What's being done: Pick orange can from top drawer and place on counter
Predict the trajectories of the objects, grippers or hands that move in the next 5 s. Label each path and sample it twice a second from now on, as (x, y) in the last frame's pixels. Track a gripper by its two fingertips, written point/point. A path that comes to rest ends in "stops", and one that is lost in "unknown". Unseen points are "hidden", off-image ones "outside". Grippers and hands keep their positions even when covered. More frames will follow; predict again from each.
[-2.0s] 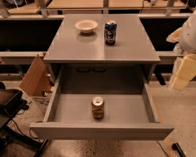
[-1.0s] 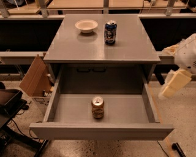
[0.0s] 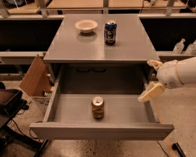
robot gripper: (139, 100)/(148, 62) (129, 100)/(138, 65) (118, 102)/(123, 69) (111, 105)/(112, 74) (109, 109)/(107, 78) (105, 111)/(102, 84) (99, 107)/(96, 93) (101, 110)/(96, 91) (106, 117)/(98, 84) (104, 117)/(97, 86) (100, 115)/(95, 90)

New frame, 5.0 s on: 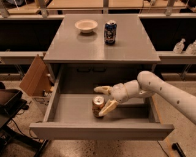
orange can: (99, 107) (97, 104) (96, 103) (93, 98) (88, 86) (82, 70) (74, 49) (72, 32) (78, 26) (80, 33) (79, 34)
robot gripper: (100, 115)/(95, 90) (95, 109)/(93, 94) (94, 107)/(92, 93) (91, 102)/(90, 88) (85, 90)/(86, 76) (79, 72)/(82, 58) (70, 50)/(75, 37) (68, 31)/(74, 21) (73, 25)/(80, 17) (75, 32)/(81, 24) (74, 35)/(80, 28)

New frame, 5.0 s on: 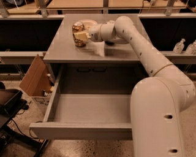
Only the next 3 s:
robot gripper: (74, 35)/(80, 28) (72, 37)/(78, 28) (70, 40)/(82, 26) (72, 41)/(88, 22) (77, 32)/(94, 15) (97, 17)/(115, 7) (118, 2)/(135, 0)

